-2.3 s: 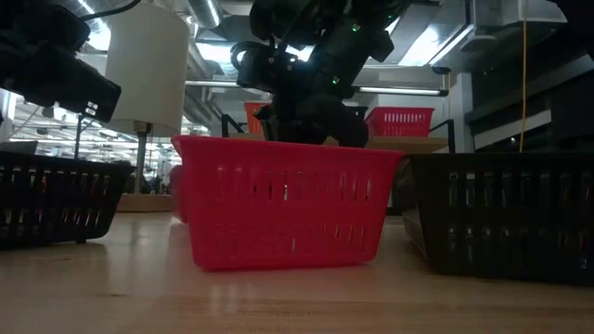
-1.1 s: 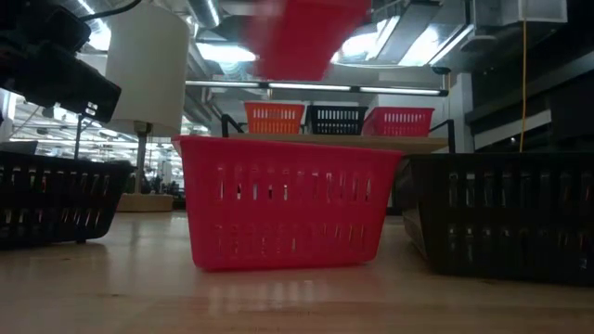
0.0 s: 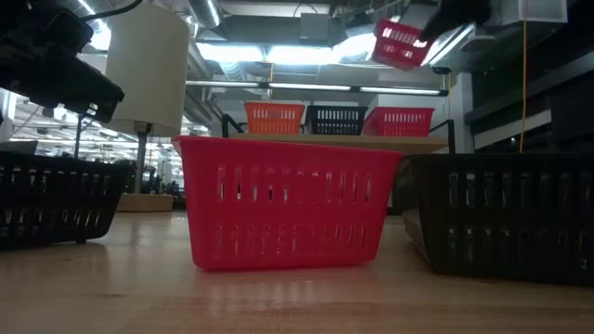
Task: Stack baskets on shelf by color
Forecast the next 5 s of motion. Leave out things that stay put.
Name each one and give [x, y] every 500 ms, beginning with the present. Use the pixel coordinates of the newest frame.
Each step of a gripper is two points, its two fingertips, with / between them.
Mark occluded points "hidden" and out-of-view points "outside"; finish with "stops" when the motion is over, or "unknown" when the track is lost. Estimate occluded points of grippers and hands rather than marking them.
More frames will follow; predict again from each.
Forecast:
red plastic basket: [402, 45] [393, 84] [394, 93] [397, 103] [400, 114] [402, 121] stops
black plastic basket: [45, 199] [45, 199] [45, 199] [45, 199] [45, 199] [45, 199] [45, 199] [45, 199] [61, 199] [92, 199] [106, 200]
robot's left gripper: [120, 95]/[120, 95] [120, 95]/[120, 95] [122, 95]/[122, 95] [122, 95]/[122, 95] [122, 95]/[122, 95] [122, 95]/[122, 95] [116, 44]/[116, 44] [73, 32]/[73, 32] [75, 174]/[75, 174] [217, 143]/[217, 143] outside
robot's right gripper: [419, 41]/[419, 41] [405, 79]/[405, 79] [413, 88]/[413, 88] [419, 93]/[418, 93] [420, 94]/[418, 93] [416, 39]/[414, 48] [453, 12]/[443, 31] outside outside outside outside/[487, 2]

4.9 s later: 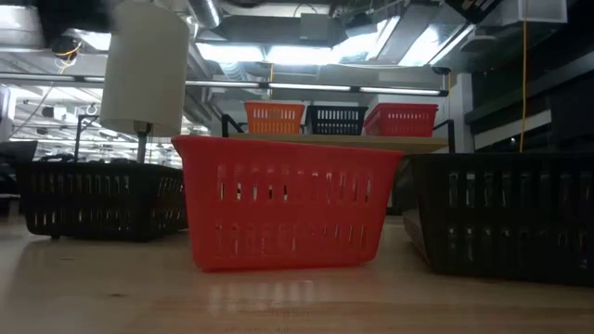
black plastic basket: [106, 200] [106, 200] [123, 201] [204, 201] [237, 201] stops
orange plastic basket: hidden hidden hidden [52, 196] [100, 197] stops
red plastic basket: [287, 203] [287, 203] [289, 204] [305, 206] [322, 207] [322, 207] [322, 207] [322, 207] [322, 207] [322, 207] [331, 205]
black plastic basket: [518, 217] [518, 217] [518, 217] [523, 217] [529, 217] [529, 217] [529, 217] [529, 217] [529, 217] [529, 217] [536, 217]
robot's left gripper: [44, 56]/[44, 56] outside outside [147, 219]/[147, 219] [151, 160]/[151, 160] [99, 119]/[99, 119] [132, 92]/[132, 92] [140, 87]/[140, 87] [158, 93]/[158, 93] [163, 100]/[163, 100] [159, 116]/[159, 116]
robot's right gripper: outside outside/[490, 1] outside outside outside/[498, 2] [389, 49]/[381, 58] [239, 118]/[242, 120] [225, 165]/[228, 164] [229, 171]/[234, 170] [233, 180]/[237, 179] [235, 210]/[239, 207]

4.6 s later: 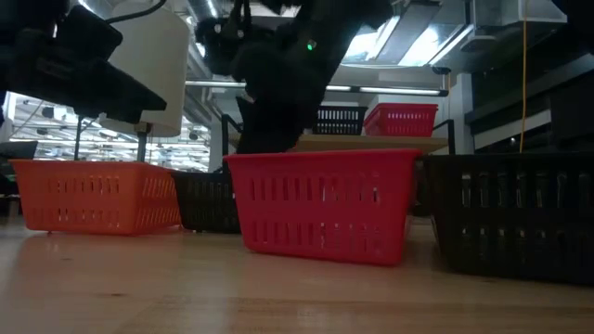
black plastic basket: [237, 201] [234, 201] [227, 183] [216, 106] [253, 69] [319, 22] [344, 24] [342, 57] [340, 91] [338, 97] [337, 103]
red plastic basket: [322, 207] [333, 205] [341, 204] stops
black plastic basket: [529, 217] [537, 217] [544, 216] stops
robot's left gripper: [163, 101]/[163, 101] [159, 116]/[159, 116] [159, 117]/[159, 117] [156, 126]/[156, 126] [156, 126]/[156, 126] [156, 130]/[156, 130] stops
robot's right gripper: [233, 190]/[238, 188] [235, 210]/[239, 207] [235, 201]/[235, 201] [221, 93]/[221, 93] [291, 79]/[291, 79] [357, 1]/[357, 1] [348, 35]/[348, 35] [341, 77]/[341, 77] [342, 94]/[342, 94] stops

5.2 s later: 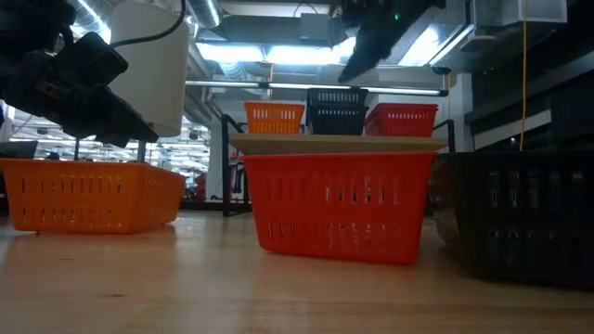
black plastic basket: [336, 106] [336, 106] [336, 106] [336, 106] [336, 108] [336, 113] [336, 119] stops
black plastic basket: [544, 216] [544, 216] [544, 216] [544, 216] [544, 216] [544, 216] [544, 216] [544, 216] [544, 216] [493, 211] [437, 208]
robot's right gripper: [339, 80]/[339, 82] [344, 91]/[345, 91] [341, 89]/[342, 89] [342, 82]/[343, 82] [343, 87]/[344, 87] [342, 85]/[344, 87] [428, 32]/[420, 58] [505, 56]/[491, 91] [523, 169]/[509, 184] [427, 213]/[425, 205] [352, 181]/[356, 176]

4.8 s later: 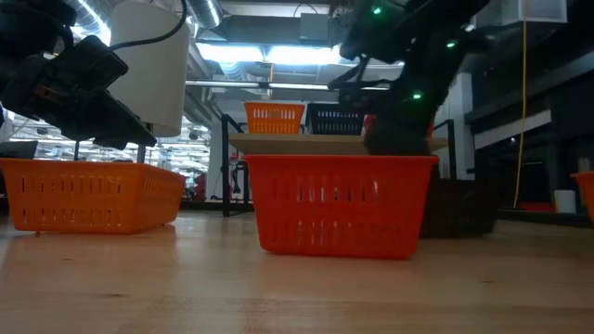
black plastic basket: [439, 208] [435, 208] [431, 208] [430, 208] [436, 189] [389, 78] [355, 24] [344, 61] [338, 87] [340, 91] [339, 103]
robot's right gripper: [365, 202]/[368, 195] [402, 145]/[395, 146] [457, 170]/[439, 164] [454, 219]/[435, 212] [449, 217]/[448, 217] [382, 79]/[382, 79] [348, 26]/[348, 26] [329, 73]/[329, 73] [334, 94]/[334, 94] stops

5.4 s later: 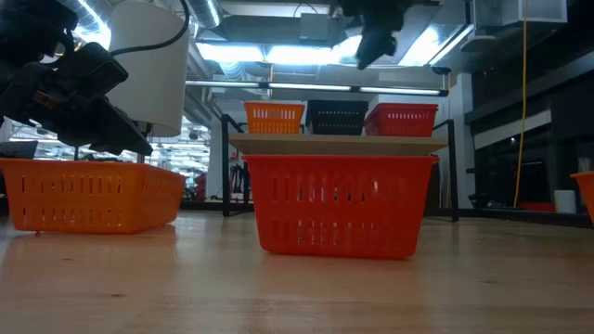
red plastic basket: [340, 206] [340, 206] [340, 206] [340, 206] [340, 206] [340, 206] [343, 205] [348, 204] [324, 68] [361, 13] [406, 20]
orange plastic basket: [591, 202] [591, 202] [591, 202] [559, 207] [489, 208] [457, 207] stops
robot's left gripper: [150, 147]/[150, 147] [150, 147]/[150, 147] [145, 157]/[145, 157] [142, 162]/[142, 162] [142, 162]/[142, 162] [142, 162]/[142, 162] [143, 162]/[143, 162] [142, 165]/[142, 165] [140, 166]/[140, 166] stops
robot's right gripper: [356, 60]/[358, 69] [485, 42]/[475, 63] outside [566, 241]/[553, 237] [414, 198]/[416, 188] [432, 76]/[415, 92] [337, 114]/[329, 128] [354, 228]/[350, 224] [312, 87]/[312, 87] outside [414, 28]/[414, 28]

